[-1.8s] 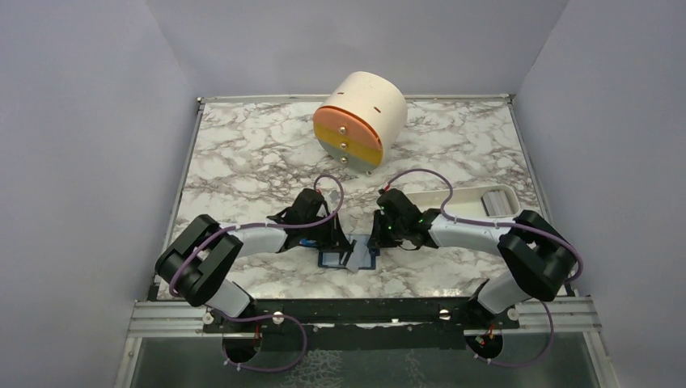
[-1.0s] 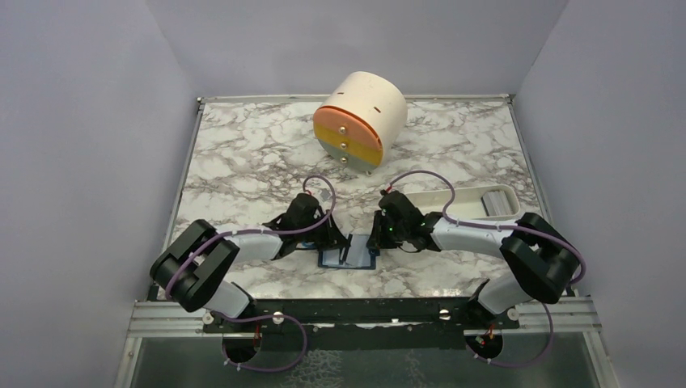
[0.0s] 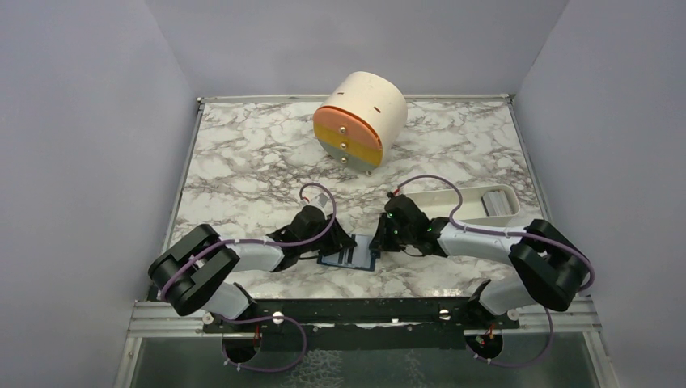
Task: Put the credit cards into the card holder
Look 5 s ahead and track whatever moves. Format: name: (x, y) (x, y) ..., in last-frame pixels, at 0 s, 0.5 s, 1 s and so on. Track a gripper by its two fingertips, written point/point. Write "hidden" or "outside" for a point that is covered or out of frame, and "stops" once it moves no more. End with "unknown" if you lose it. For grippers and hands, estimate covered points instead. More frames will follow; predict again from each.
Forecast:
robot's left gripper: (350, 245)/(355, 242) (346, 246)/(356, 242) (350, 245)/(359, 243) (355, 243)/(365, 240) (347, 234)/(359, 230) (321, 231)/(334, 226) (321, 239)/(333, 234) (324, 241)/(336, 237) stops
robot's right gripper: (370, 246)/(373, 246) (373, 249)/(376, 249) (368, 245)/(371, 245) (377, 239)/(380, 239) (378, 229)/(382, 229) (352, 237)/(357, 237) (344, 243)/(349, 243) stops

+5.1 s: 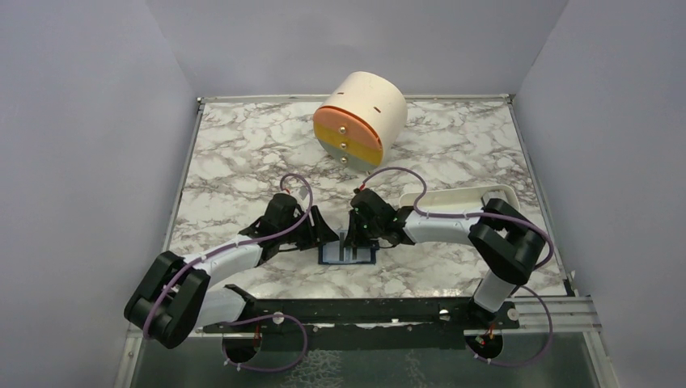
robot's right gripper: (345, 245)/(347, 245) (345, 245)/(347, 245) (345, 245)/(347, 245) (345, 245)/(347, 245) (345, 245)/(346, 245) (342, 244)/(343, 244) (340, 244)/(343, 244) (341, 245)/(346, 244) (342, 243)/(348, 242) (348, 243)/(354, 241) (359, 237)/(367, 236)

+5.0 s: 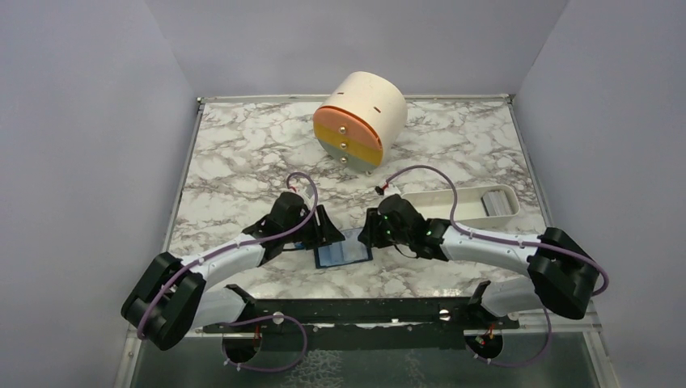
grey card with black stripe: (492, 203) (492, 203) hidden hidden hidden hidden hidden hidden hidden (489, 201) (472, 201)
robot's left gripper: (333, 241)/(344, 237) (322, 230)/(336, 227) (327, 238)/(341, 237) (331, 242)/(344, 241) stops
robot's right gripper: (359, 237)/(366, 236) (363, 210)/(374, 206) (421, 168)/(435, 165) (479, 175)/(493, 175) (479, 194)/(494, 192) (486, 201)/(498, 200) (491, 198)/(497, 198) (487, 199)/(498, 197) (492, 198)/(496, 197) (492, 197)/(495, 197) (485, 189)/(486, 189)

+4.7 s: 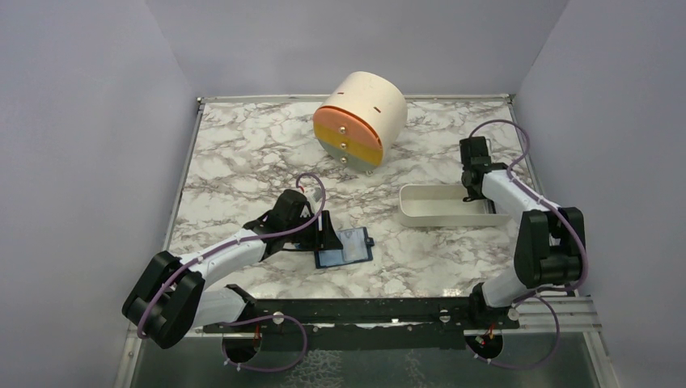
grey card with black stripe: (489, 201) (460, 200) (432, 199) (403, 204) (374, 230) (362, 240) (360, 243) (359, 243) (359, 245) (356, 245) (354, 243)
robot's left gripper: (329, 247)/(342, 246) (328, 248)/(342, 247) (324, 247)/(336, 246) (320, 246)/(326, 245) stops
robot's right gripper: (488, 196)/(489, 196) (482, 178)/(483, 178) (456, 162)/(457, 162) (401, 199)/(402, 199) (374, 219)/(375, 219) (362, 229)/(363, 229) (359, 232)/(360, 232) (359, 233)/(360, 233) (360, 238)/(360, 238) (355, 237)/(356, 237) (354, 237)/(355, 237)

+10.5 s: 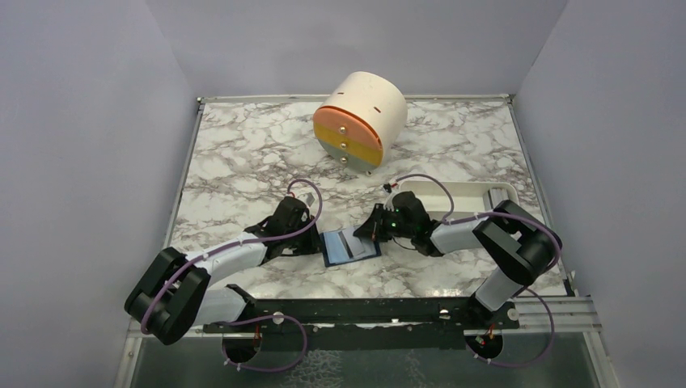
robot's left gripper: (325, 249)/(326, 249) (325, 249)/(327, 249) (328, 250)/(329, 250) (329, 251)/(330, 251) (330, 251)/(331, 250) (328, 250)/(335, 248) (320, 239)/(340, 238) (321, 240)/(342, 240) (325, 243)/(344, 244) stops
robot's right gripper: (354, 234)/(355, 234) (353, 236)/(354, 236) (352, 237)/(357, 237) (351, 240)/(359, 240) (347, 247)/(353, 246) (348, 247)/(355, 247) (365, 212)/(375, 209) (419, 183)/(431, 182) (455, 172)/(468, 171) (480, 183)/(493, 181) (483, 196)/(496, 194)

